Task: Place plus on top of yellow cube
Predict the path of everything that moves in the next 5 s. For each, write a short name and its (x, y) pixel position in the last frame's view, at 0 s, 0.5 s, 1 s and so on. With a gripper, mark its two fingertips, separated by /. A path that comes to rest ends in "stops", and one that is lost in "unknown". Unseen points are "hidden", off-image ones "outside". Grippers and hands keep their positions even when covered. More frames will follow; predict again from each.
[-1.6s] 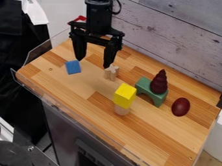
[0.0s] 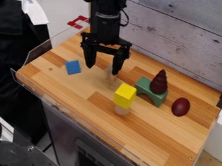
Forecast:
wooden plus-shaped block: (112, 72) (112, 72) (112, 72) (112, 72) (111, 72) (110, 69) (109, 55) (113, 55) (127, 80) (130, 86) (127, 82)
black robot gripper: (89, 68)/(114, 75) (91, 69)/(116, 76) (95, 75)/(119, 82) (96, 76)/(118, 83) (103, 79)/(116, 83) (100, 77)/(114, 81) (97, 64)/(113, 69) (98, 65)/(117, 72) (112, 90)/(130, 97) (116, 94)/(133, 102) (113, 90)/(129, 98)

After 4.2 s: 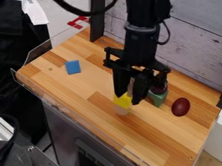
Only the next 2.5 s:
wooden plus-shaped block: (132, 88) (129, 84) (126, 84) (125, 88) (127, 89) (128, 89)
black robot gripper: (118, 97)/(135, 104) (115, 93)/(131, 100) (113, 92)/(128, 99) (110, 94)/(128, 102) (104, 84)/(132, 94) (92, 57)/(125, 65)

